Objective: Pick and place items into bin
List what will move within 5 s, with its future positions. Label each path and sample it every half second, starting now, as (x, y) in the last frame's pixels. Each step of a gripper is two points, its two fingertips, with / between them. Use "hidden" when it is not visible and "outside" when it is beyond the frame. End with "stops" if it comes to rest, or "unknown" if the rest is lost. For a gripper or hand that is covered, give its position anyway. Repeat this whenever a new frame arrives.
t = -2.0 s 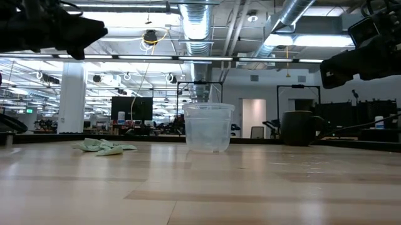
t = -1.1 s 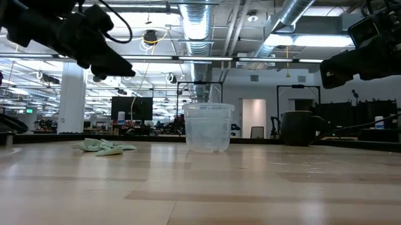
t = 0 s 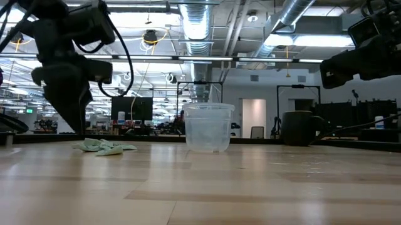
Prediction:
pale green wrapper with printed text: (95, 143) (95, 143) (95, 143) (95, 143) (95, 144) (102, 144) (103, 144) (109, 139) (131, 117) (166, 88) (189, 81)
long pale green wrapper: (121, 146) (121, 146) (121, 146) (121, 146) (121, 146) (130, 146) (130, 146) (135, 146) stops
crumpled pale green wrapper: (110, 146) (110, 146) (110, 146) (110, 146) (110, 146) (116, 147) (116, 147) (118, 147) stops
robot's left gripper: (85, 133)/(81, 131) (91, 138)/(87, 139) (93, 138)/(89, 138) (95, 137)/(90, 138) (95, 142)/(90, 143) (99, 149)/(94, 152) (98, 149)/(94, 151) (102, 138)/(102, 138) (115, 117)/(115, 117) (167, 87)/(167, 87) (191, 65)/(191, 65)

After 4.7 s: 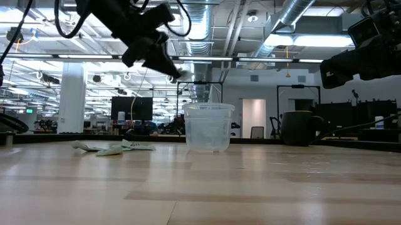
pale green wrapper with printed text: (182, 76) (194, 84) (204, 95) (202, 124) (201, 135) stops
robot's left gripper: (181, 75)/(181, 76) (193, 65)/(193, 65) (203, 90)/(203, 90) (203, 89)/(202, 90) (179, 86)/(177, 88) (162, 97)/(159, 95) (152, 119)/(149, 118) (144, 132)/(141, 131) (142, 136)/(139, 136) (144, 144)/(141, 145) (146, 149)/(142, 149)

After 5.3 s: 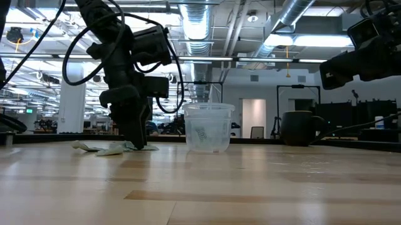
long pale green wrapper: (141, 147) (142, 146) (142, 142) (145, 124) (159, 97) (189, 87) (198, 108) (206, 130) (211, 143) stops
robot's left gripper: (146, 149)/(142, 149) (145, 149)/(144, 149) (146, 144)/(146, 144) (147, 127)/(147, 127) (161, 98)/(161, 98) (199, 82)/(199, 82) (205, 86)/(205, 86) (208, 84)/(207, 83) (205, 87)/(202, 87) (153, 100)/(147, 99) (142, 121)/(136, 120)

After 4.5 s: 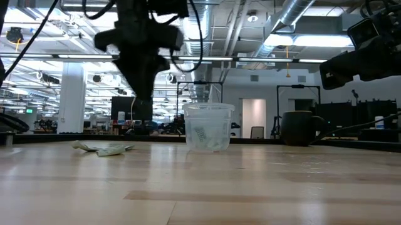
crumpled pale green wrapper: (122, 147) (122, 147) (122, 147) (122, 147) (122, 147) (122, 147) (122, 147) (124, 147) (126, 147) (129, 145) (143, 120)
robot's left gripper: (150, 102)/(144, 101) (140, 121)/(134, 121) (127, 131)/(117, 130) (116, 146)/(103, 142) (132, 130)/(121, 128) (136, 132)/(126, 131) (132, 139)/(123, 139) (129, 150)/(120, 149) (130, 150)/(124, 149) (134, 148)/(131, 148) (144, 120)/(144, 120)

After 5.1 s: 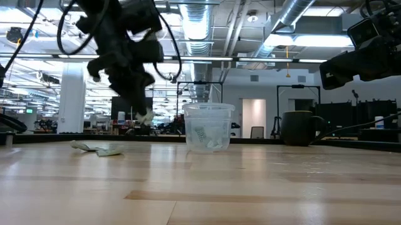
crumpled pale green wrapper: (145, 116) (181, 82) (195, 68) (201, 65) (203, 108) (202, 142) stops
robot's left gripper: (147, 114)/(147, 114) (184, 79)/(184, 79) (199, 61)/(199, 61) (199, 60)/(199, 60) (208, 74)/(207, 74) (196, 78)/(194, 78) (144, 88)/(139, 86) (114, 110)/(108, 109) (91, 130)/(85, 128) (87, 137)/(80, 135) (83, 147)/(75, 146)

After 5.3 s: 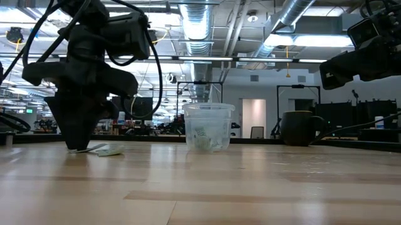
twisted pale green wrapper: (86, 149) (86, 149) (86, 149) (97, 149) (99, 148) (101, 148) (103, 147) (151, 112) (171, 119) (191, 127) (207, 133)
robot's left gripper: (80, 155)/(72, 153) (82, 156)/(74, 154) (81, 157)/(72, 156) (93, 157)/(82, 158) (91, 155)/(81, 158) (89, 156)/(86, 157) (97, 152)/(97, 152) (147, 116)/(147, 116) (190, 76)/(190, 76) (205, 70)/(205, 70) (203, 72)/(203, 73)

